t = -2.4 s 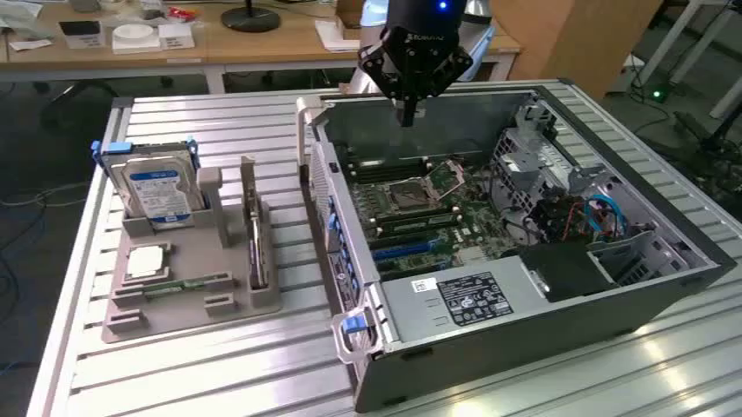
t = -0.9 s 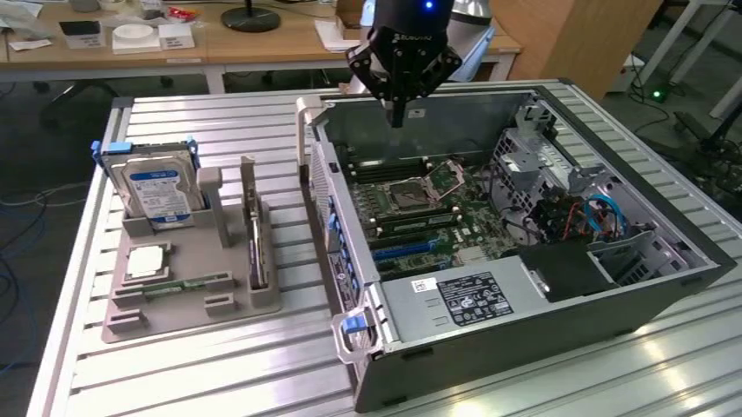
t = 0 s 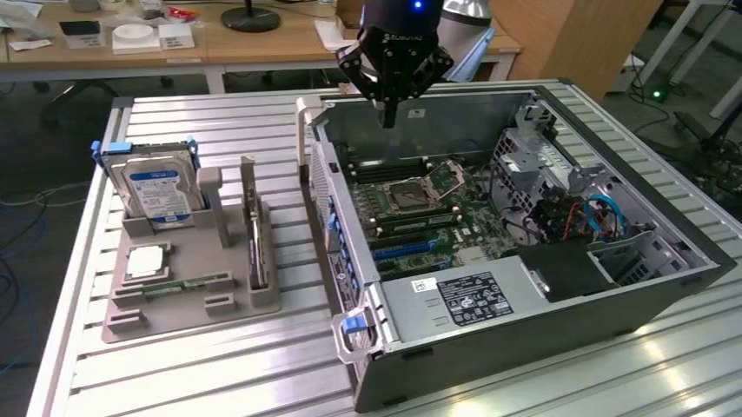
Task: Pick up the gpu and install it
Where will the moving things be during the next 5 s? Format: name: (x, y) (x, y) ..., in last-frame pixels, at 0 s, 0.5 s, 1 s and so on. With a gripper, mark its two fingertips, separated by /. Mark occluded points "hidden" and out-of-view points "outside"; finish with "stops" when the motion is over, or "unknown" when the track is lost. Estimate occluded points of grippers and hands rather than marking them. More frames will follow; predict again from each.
gripper: (386, 125)/(385, 125) (380, 126)/(380, 126) (372, 127)/(372, 127) (362, 127)/(361, 127) (352, 128)/(352, 128) (343, 129)/(342, 129) (333, 130)/(332, 130) (321, 131)/(321, 131) (309, 132)/(309, 132) (298, 133)/(297, 133) (286, 134)/(285, 134)

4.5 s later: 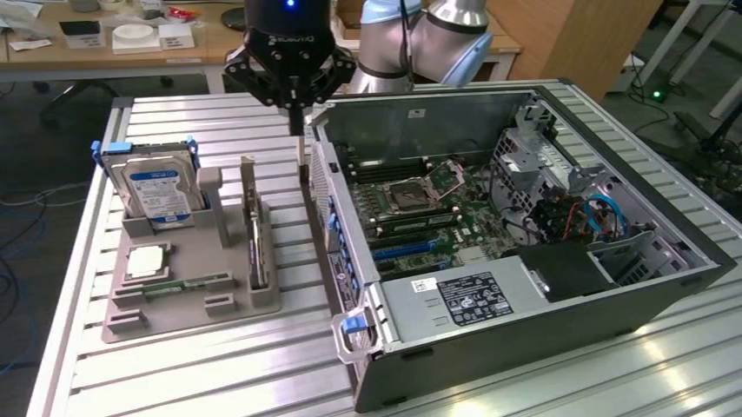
gripper: (298, 133)/(297, 133) (286, 134)/(285, 134) (273, 135)/(273, 135) (261, 136)/(260, 136) (249, 137)/(248, 137) (237, 138)/(237, 138) (235, 138)/(235, 138) (235, 138)/(235, 138) (235, 138)/(235, 138) (241, 138)/(229, 139) (252, 137)/(217, 138)

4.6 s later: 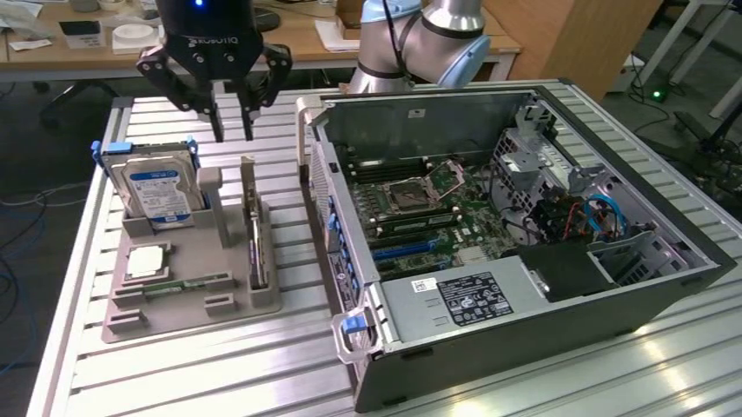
gripper: (244, 138)/(226, 139) (252, 137)/(217, 139) (255, 136)/(214, 139) (255, 138)/(214, 142) (255, 144)/(214, 148) (254, 150)/(213, 154) (254, 156)/(214, 160) (255, 159)/(215, 166) (255, 164)/(216, 171) (256, 172)/(218, 178) (257, 177)/(219, 183)

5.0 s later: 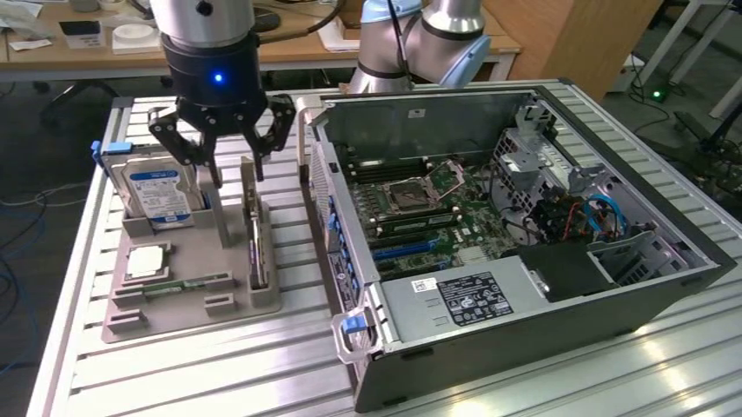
gripper: (257, 177)/(219, 183) (258, 182)/(220, 188) (258, 187)/(221, 192) (259, 191)/(222, 196) (260, 194)/(222, 199) (260, 197)/(223, 202) (261, 201)/(224, 206) (261, 205)/(225, 211) (261, 212)/(226, 217) (263, 216)/(228, 222) (264, 221)/(229, 226)

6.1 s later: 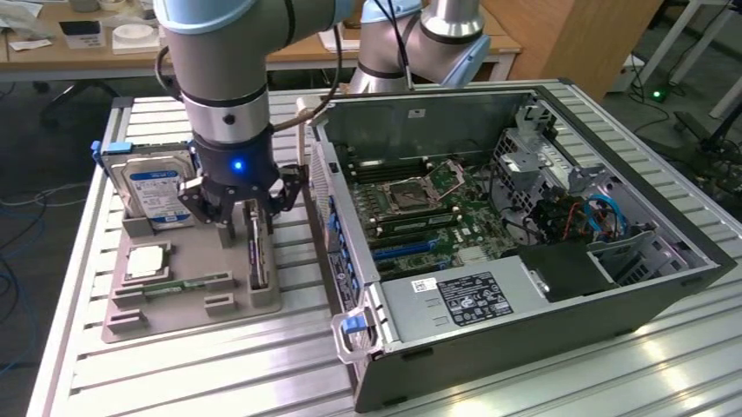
gripper: (267, 230)/(234, 235) (268, 233)/(235, 238) (269, 237)/(236, 242) (269, 237)/(237, 242) (269, 240)/(237, 245) stops

